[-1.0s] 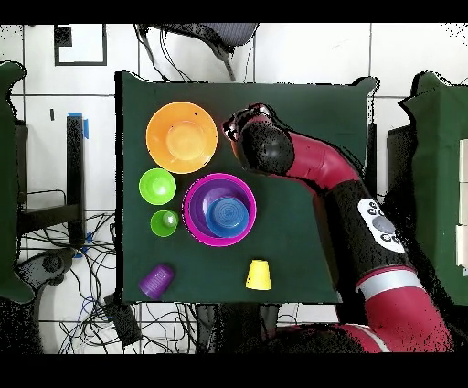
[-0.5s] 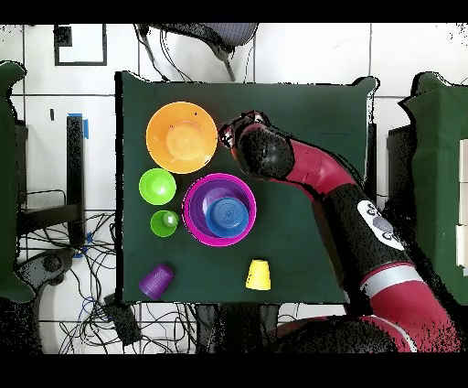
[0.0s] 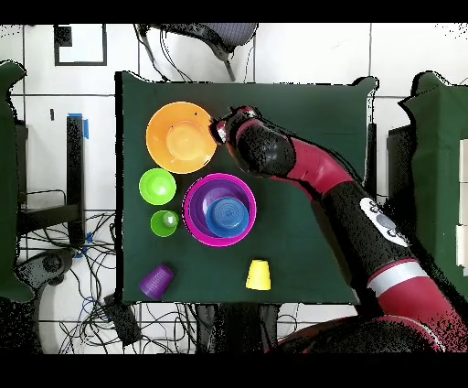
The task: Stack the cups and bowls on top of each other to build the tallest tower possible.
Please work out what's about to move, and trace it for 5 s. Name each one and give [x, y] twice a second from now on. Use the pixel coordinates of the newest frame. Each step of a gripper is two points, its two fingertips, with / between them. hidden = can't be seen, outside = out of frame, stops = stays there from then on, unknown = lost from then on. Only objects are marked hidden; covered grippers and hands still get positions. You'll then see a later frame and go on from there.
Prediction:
gripper: [216, 118]/[230, 110] [205, 114]/[219, 106] [193, 126]/[205, 117] [194, 142]/[205, 132] [211, 141]/[223, 131] [222, 142]/[234, 133] [227, 135]/[239, 127] [235, 131]/[248, 123] [227, 141]/[241, 133] [227, 158]/[240, 151] [218, 157]/[231, 150]

